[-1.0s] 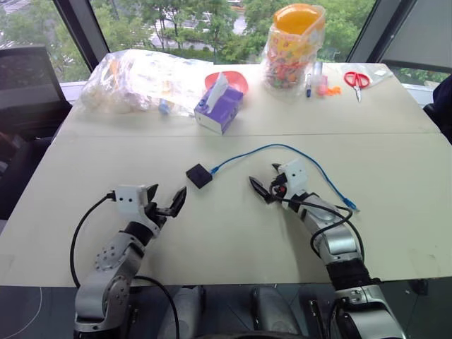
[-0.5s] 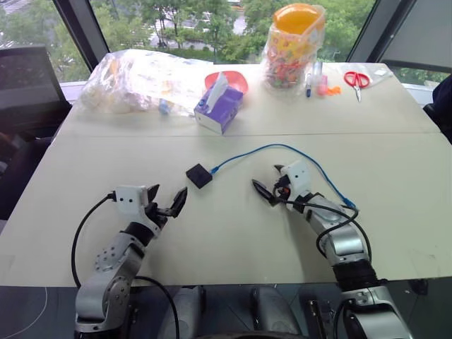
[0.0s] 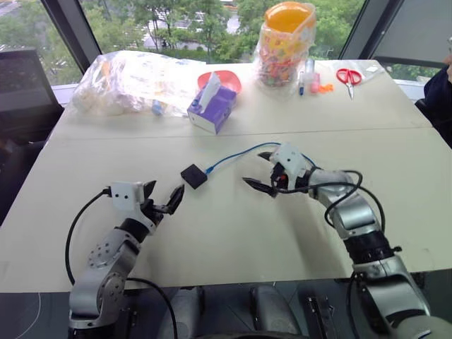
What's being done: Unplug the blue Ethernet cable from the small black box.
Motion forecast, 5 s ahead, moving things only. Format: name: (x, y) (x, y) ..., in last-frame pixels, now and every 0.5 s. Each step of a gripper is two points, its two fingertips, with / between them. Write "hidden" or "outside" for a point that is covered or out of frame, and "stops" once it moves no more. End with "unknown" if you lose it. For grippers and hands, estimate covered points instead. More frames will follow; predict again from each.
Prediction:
small black box: (193, 177) (193, 177) (193, 177) (189, 177) (186, 172) (203, 145) (198, 145) (195, 152) (192, 157) (188, 182) (188, 180)
blue Ethernet cable: (284, 153) (282, 153) hidden hidden hidden (285, 141) (282, 148) (280, 151) (279, 152) (273, 159) (274, 166)
left gripper: (156, 180)/(184, 184) (155, 181)/(183, 183) (140, 187)/(170, 187) (131, 191)/(163, 189) (123, 189)/(156, 186) (148, 155)/(177, 160) (180, 152)/(203, 162) (193, 154)/(208, 162) (193, 159)/(206, 165) (191, 183)/(202, 192) (191, 181)/(203, 191)
right gripper: (242, 178)/(257, 155) (222, 179)/(215, 148) (213, 186)/(203, 157) (208, 179)/(198, 162) (203, 170)/(201, 165) (219, 146)/(218, 142) (215, 145)/(215, 140) (214, 151)/(214, 146) (212, 163)/(212, 142) (220, 184)/(220, 153) (229, 196)/(220, 168)

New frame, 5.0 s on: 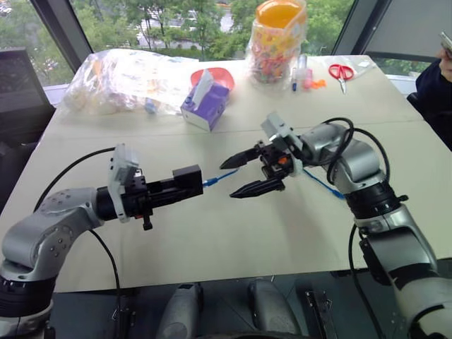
small black box: (188, 180) (189, 176) (190, 173) (189, 172) (190, 169) (190, 168) (191, 170) (189, 173) (186, 165) (200, 156) (217, 157)
blue Ethernet cable: (274, 166) (275, 164) (275, 163) (275, 162) (275, 161) (276, 162) (277, 164) (275, 164) (311, 157) (328, 155) (343, 157)
left gripper: (191, 181)/(203, 191) (192, 177)/(204, 187) (193, 174)/(205, 184) (192, 173)/(204, 183) (193, 170)/(205, 180) (193, 170)/(205, 179) (194, 172)/(206, 182) (191, 174)/(203, 184) (187, 165)/(197, 174) (199, 155)/(207, 165) (214, 153)/(221, 165)
right gripper: (229, 196)/(220, 168) (216, 196)/(208, 170) (211, 185)/(211, 175) (212, 188)/(209, 172) (208, 184)/(208, 168) (206, 181)/(207, 168) (207, 179)/(208, 171) (207, 182)/(208, 174) (246, 152)/(248, 148) (260, 147)/(262, 143) (271, 145)/(274, 142)

